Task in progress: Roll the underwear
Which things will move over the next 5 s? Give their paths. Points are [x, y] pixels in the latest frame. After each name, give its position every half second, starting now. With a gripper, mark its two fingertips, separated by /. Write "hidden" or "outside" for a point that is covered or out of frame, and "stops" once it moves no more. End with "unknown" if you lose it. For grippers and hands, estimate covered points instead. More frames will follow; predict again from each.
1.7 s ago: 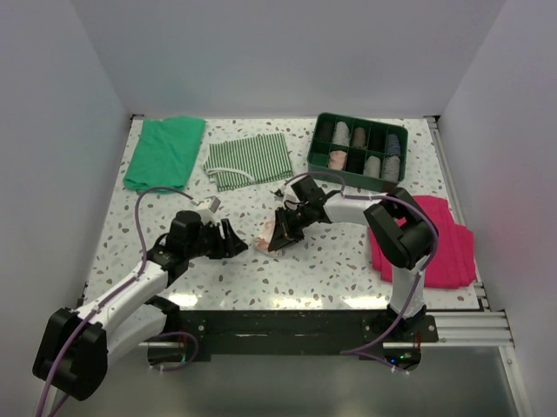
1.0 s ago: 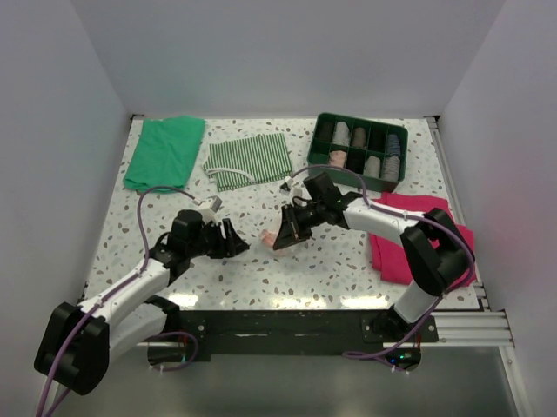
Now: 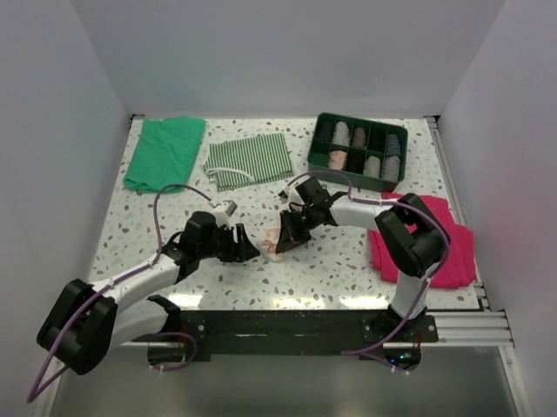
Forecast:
pale pink underwear: [278, 242] [275, 247] [275, 257] [275, 252] [277, 248] [279, 241] [279, 241] [281, 240] [281, 240] [286, 235] [285, 236]
robot's left gripper: [245, 251]/[259, 252] [241, 236]/[255, 238] [239, 239]/[254, 241] [239, 248]/[253, 251] [246, 248]/[259, 252] [247, 251]/[261, 257] [253, 243]/[267, 250] [259, 241]/[271, 247] [267, 240]/[271, 242] [273, 238]/[274, 239] [274, 239]/[275, 239]
robot's right gripper: [277, 251]/[278, 251] [273, 256]/[273, 256] [276, 267]/[277, 267] [275, 261]/[276, 261] [275, 259]/[276, 259] [278, 252]/[278, 252] [277, 251]/[278, 251] [277, 251]/[278, 251] [278, 251]/[278, 251] [283, 236]/[291, 235] [284, 242]/[293, 238]

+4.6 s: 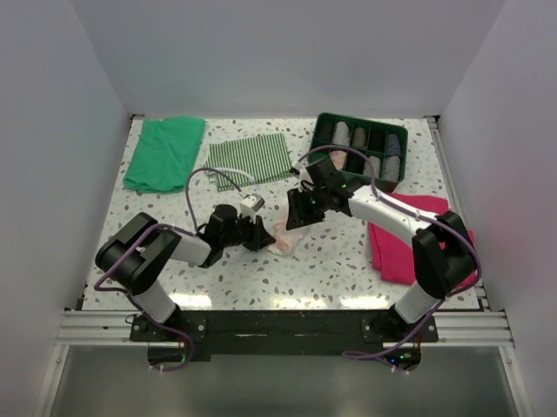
pale pink underwear: [287, 234] [285, 236] [283, 237] [281, 237] [280, 238] [277, 242] [272, 247] [272, 245] [273, 243] [276, 242] [278, 241]
robot's left gripper: [274, 238]/[275, 239] [274, 239]/[275, 239] [274, 239]/[275, 239] [274, 239]/[275, 239] [274, 239]/[275, 240] [267, 251]/[268, 251] [261, 261]/[262, 262] [262, 260]/[263, 261] [263, 259]/[264, 260] [269, 254]/[270, 255] [273, 252]/[274, 252]
robot's right gripper: [287, 228]/[295, 226] [282, 243]/[292, 238] [281, 248]/[289, 243] [277, 250]/[286, 245] [284, 247]/[284, 247] [278, 259]/[278, 259] [275, 266]/[275, 266] [274, 264]/[279, 263] [286, 252]/[290, 250] [285, 260]/[285, 260] [287, 256]/[288, 255]

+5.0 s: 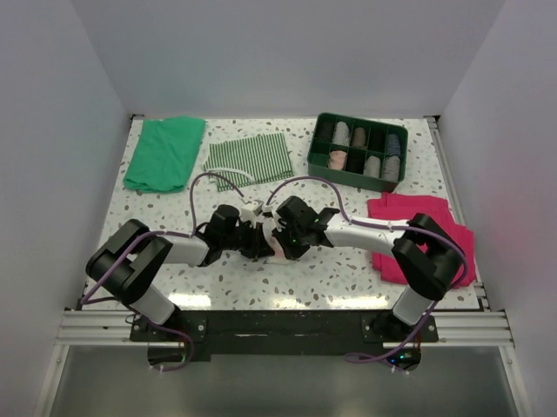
pale pink underwear: [278, 241] [279, 241] [280, 241] [280, 241] [280, 243] hidden hidden [291, 235] [291, 235] [293, 235] [296, 239]
robot's left gripper: [273, 252]/[274, 252] [275, 251]/[276, 252] [275, 250]/[276, 251] [275, 250]/[276, 250] [270, 246]/[271, 247] [267, 245]/[268, 246] [268, 245]/[268, 246] [268, 246]/[268, 246] [268, 246]/[268, 246] [267, 245]/[268, 245] [258, 234]/[269, 236]
robot's right gripper: [286, 256]/[288, 255] [287, 259]/[293, 253] [287, 262]/[293, 254] [289, 264]/[294, 257] [279, 263]/[280, 262] [271, 270]/[281, 263] [268, 258]/[277, 250] [270, 264]/[278, 255] [273, 264]/[279, 257] [275, 260]/[276, 260] [274, 266]/[274, 266]

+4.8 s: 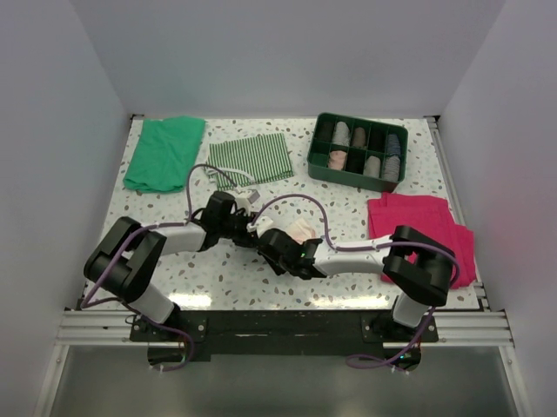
pale pink underwear: [293, 236] [301, 246] [295, 257] hidden [272, 268] [275, 271] [281, 276] [287, 281] [298, 282] [308, 281] [307, 282]
robot's left gripper: [263, 242]/[269, 243] [246, 223]/[261, 224] [246, 227]/[261, 228] [231, 227]/[247, 226] [212, 235]/[229, 231] [216, 237]/[232, 232] [221, 237]/[236, 234] [226, 238]/[240, 235] [256, 256]/[269, 258] [272, 269]/[287, 274] [273, 275]/[289, 278]
robot's right gripper: [274, 261]/[274, 261] [279, 272]/[279, 272] [286, 278]/[286, 278] [265, 270]/[265, 270] [251, 275]/[251, 275] [264, 276]/[264, 276] [267, 281]/[267, 281] [277, 291]/[277, 291] [290, 294]/[291, 294] stops

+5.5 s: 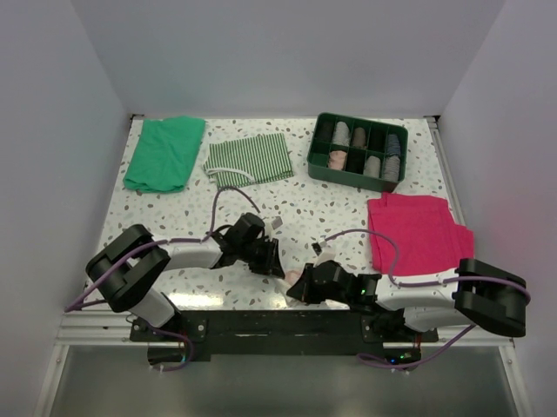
pale pink underwear: [306, 283] [276, 267] hidden hidden [268, 276] [275, 272] [283, 267] [284, 268] [283, 270] [276, 262] [262, 253]
robot's left gripper: [281, 275]/[284, 276] [275, 269]/[275, 269] [233, 252]/[233, 252] [234, 261]/[238, 260] [228, 249]/[244, 245] [238, 249]/[253, 247] [250, 260]/[263, 263] [261, 267]/[270, 270] [267, 266]/[268, 266] [256, 248]/[257, 248] [241, 256]/[242, 256]
robot's right gripper: [289, 293]/[289, 293] [276, 288]/[276, 288] [242, 268]/[242, 268] [251, 277]/[251, 277] [261, 288]/[262, 288] [271, 283]/[271, 283] [274, 282]/[274, 282] [273, 282]/[273, 282] [271, 282]/[271, 282] [261, 258]/[279, 254] [265, 278]/[280, 265]

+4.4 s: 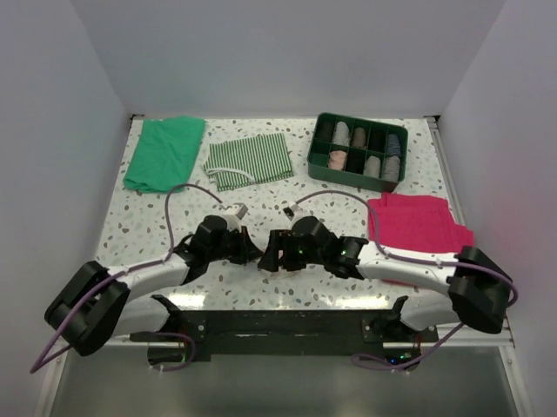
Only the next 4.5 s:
pale pink underwear: [279, 263] [263, 255] [260, 244] stops
robot's left gripper: [261, 253]/[261, 253] [242, 255]/[242, 255] stops
robot's right gripper: [260, 264]/[276, 263] [269, 277]/[285, 265] [247, 273]/[260, 258] [242, 276]/[252, 261] [244, 275]/[250, 265] [247, 272]/[252, 264] [250, 268]/[252, 265] [253, 270]/[262, 260] [253, 275]/[261, 264] [247, 272]/[256, 261]

